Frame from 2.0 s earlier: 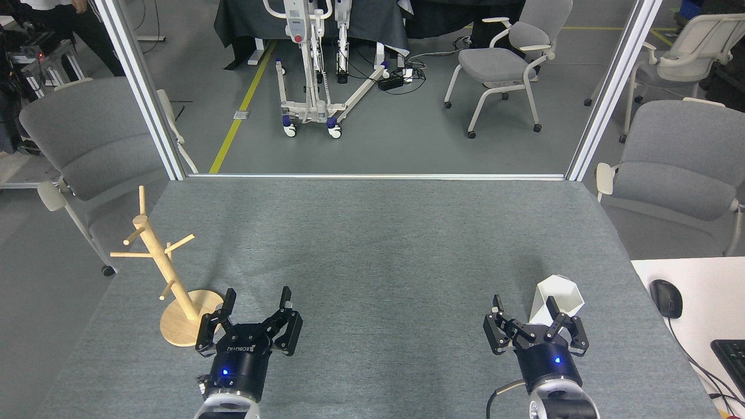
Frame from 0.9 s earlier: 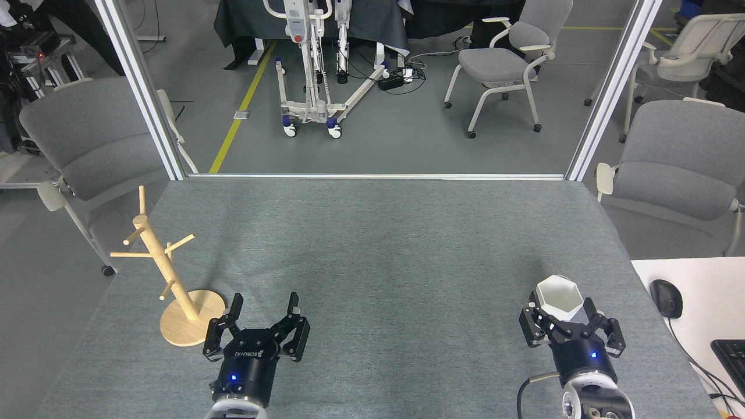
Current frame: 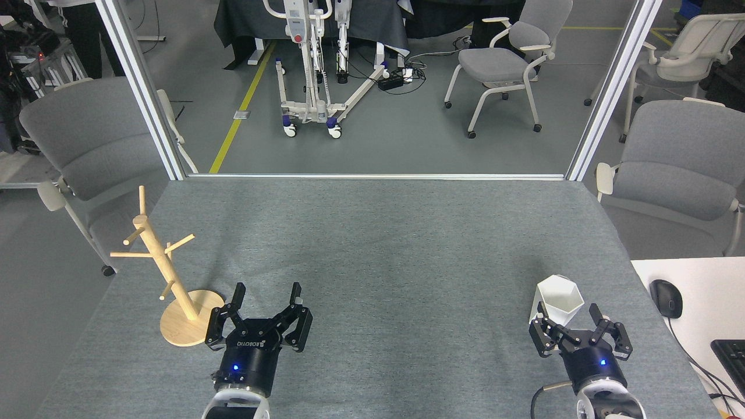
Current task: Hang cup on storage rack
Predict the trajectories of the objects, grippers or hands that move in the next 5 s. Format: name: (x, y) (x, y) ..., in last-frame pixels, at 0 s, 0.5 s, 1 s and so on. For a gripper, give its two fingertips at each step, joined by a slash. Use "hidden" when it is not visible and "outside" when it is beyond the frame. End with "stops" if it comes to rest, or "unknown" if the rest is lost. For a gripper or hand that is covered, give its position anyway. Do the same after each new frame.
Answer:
robot's left gripper: (236, 281)/(287, 279) (236, 281)/(288, 279) (237, 285)/(288, 283) (239, 291)/(289, 288) (240, 292)/(290, 289) (240, 293)/(290, 290) (242, 296)/(291, 293) stops
robot's right gripper: (589, 308)/(541, 309) (585, 312)/(538, 313) (578, 302)/(533, 302) (577, 301)/(532, 301) (579, 301)/(533, 301) (591, 301)/(544, 301) (593, 301)/(546, 301) (591, 301)/(544, 300) (582, 293)/(536, 293) (576, 289)/(531, 289) (573, 292)/(529, 292)

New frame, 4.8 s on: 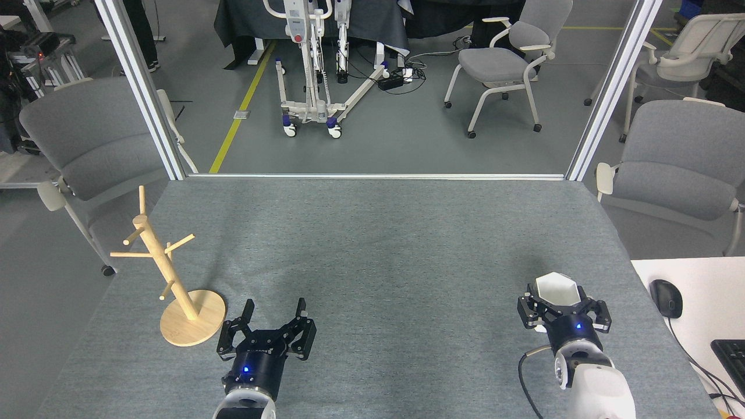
white hexagonal cup: (553, 299) (552, 299) (549, 297) (551, 251) (534, 215) (479, 223) (437, 234) (426, 247) (416, 260) (401, 269) (398, 277)
robot's left gripper: (245, 298)/(293, 295) (245, 290)/(293, 287) (244, 282)/(292, 279) (244, 285)/(292, 282) (270, 282)/(319, 292) (361, 270)/(405, 302) (385, 257)/(426, 292) (400, 259)/(439, 295) (390, 252)/(429, 283) (403, 268)/(403, 268) (400, 276)/(400, 276)
robot's right gripper: (575, 289)/(530, 289) (567, 296)/(527, 296) (554, 293)/(538, 293) (551, 244)/(542, 244) (531, 204)/(525, 204) (466, 209)/(460, 208) (437, 229)/(431, 229) (421, 242)/(415, 242) (409, 261)/(403, 260) (398, 273)/(392, 272) (403, 284)/(387, 282)

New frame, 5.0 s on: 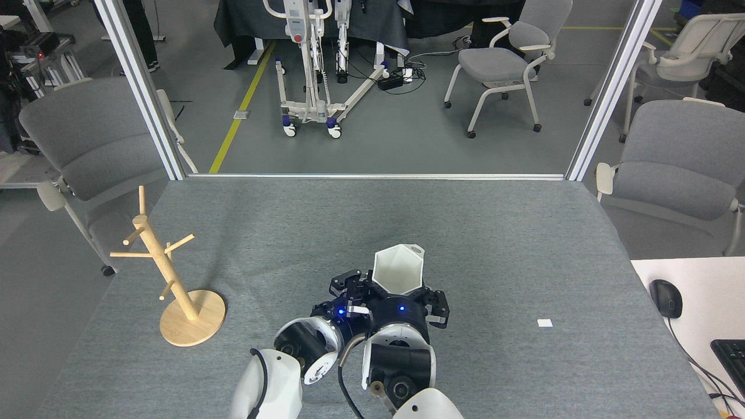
white hexagonal cup: (398, 277) (395, 284) (393, 282) (392, 283) (393, 283) (331, 323) (218, 348) (83, 326) (69, 293) (103, 278) (122, 282)
robot's left gripper: (400, 276)/(400, 276) (395, 287)/(395, 287) (392, 286)/(392, 286) (391, 288)/(391, 288) (391, 292)/(391, 292) (383, 311)/(383, 311) (235, 349)/(235, 349) (75, 323)/(75, 323) (63, 287)/(63, 287) (104, 275)/(104, 275) (106, 278)/(137, 281)
robot's right gripper: (403, 284)/(387, 283) (414, 291)/(376, 288) (420, 290)/(368, 286) (422, 292)/(369, 288) (416, 258)/(360, 258) (493, 206)/(438, 201) (540, 284)/(492, 292) (538, 305)/(488, 314) (539, 302)/(489, 310) (536, 288)/(487, 295) (536, 284)/(487, 291)

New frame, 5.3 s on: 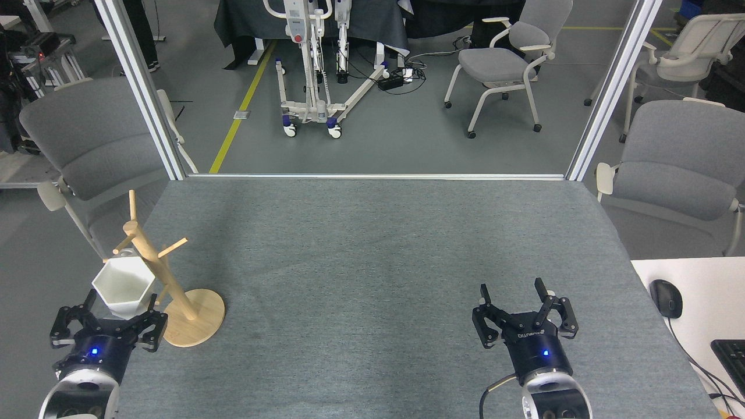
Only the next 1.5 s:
robot's left gripper: (89, 287)/(146, 291) (104, 318)/(157, 320) (198, 316)/(246, 319) (273, 260)/(322, 266)

